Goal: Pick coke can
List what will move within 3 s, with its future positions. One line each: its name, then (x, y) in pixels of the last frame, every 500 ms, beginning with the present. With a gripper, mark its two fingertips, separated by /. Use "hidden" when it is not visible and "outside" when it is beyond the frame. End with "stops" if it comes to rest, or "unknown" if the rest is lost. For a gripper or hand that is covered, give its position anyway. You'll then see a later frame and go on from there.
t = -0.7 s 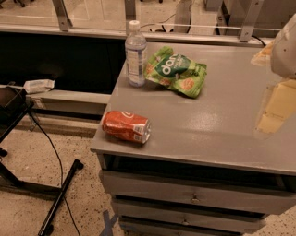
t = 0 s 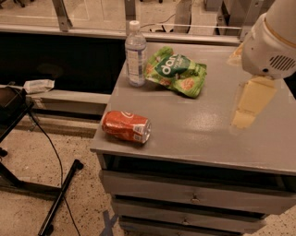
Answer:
robot gripper: (236, 131)/(228, 62) (191, 132)/(190, 68) (147, 133)/(152, 74) (116, 136)/(128, 82) (112, 142)/(132, 94) (114, 138)/(128, 104) (115, 134)/(125, 114)

